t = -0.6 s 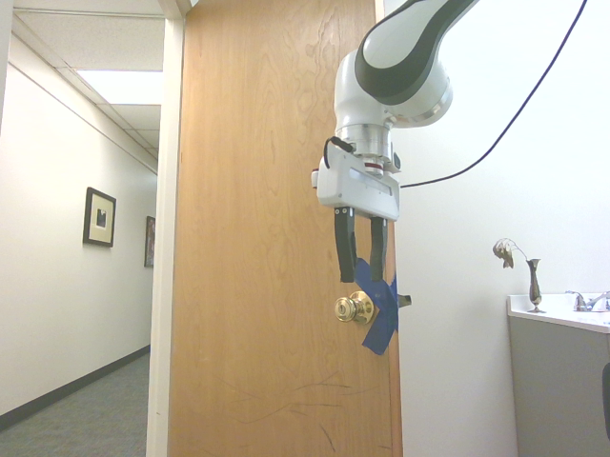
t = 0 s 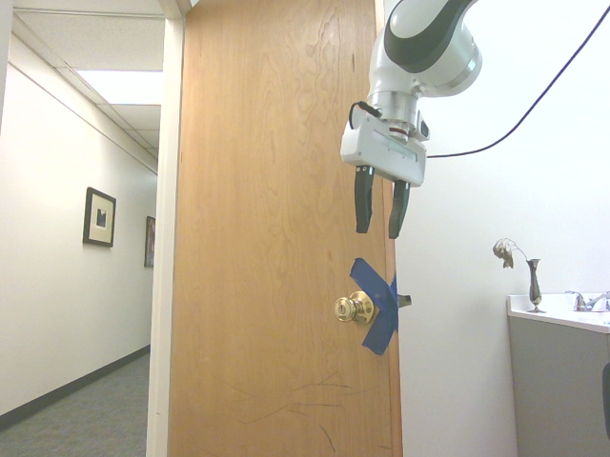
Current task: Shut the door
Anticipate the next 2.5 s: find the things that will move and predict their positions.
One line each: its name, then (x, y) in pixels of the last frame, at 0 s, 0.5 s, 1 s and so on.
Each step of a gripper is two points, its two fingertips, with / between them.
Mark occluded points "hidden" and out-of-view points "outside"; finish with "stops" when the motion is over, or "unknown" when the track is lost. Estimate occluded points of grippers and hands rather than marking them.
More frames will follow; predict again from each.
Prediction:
wooden door: (284, 230) (284, 230) (284, 230) (273, 230) (203, 230) (93, 228)
robot gripper: (361, 232)/(393, 237) (403, 232)/(439, 238) (438, 240)/(476, 246) (391, 264)/(427, 268) (264, 260)/(303, 269) (175, 237)/(226, 244)

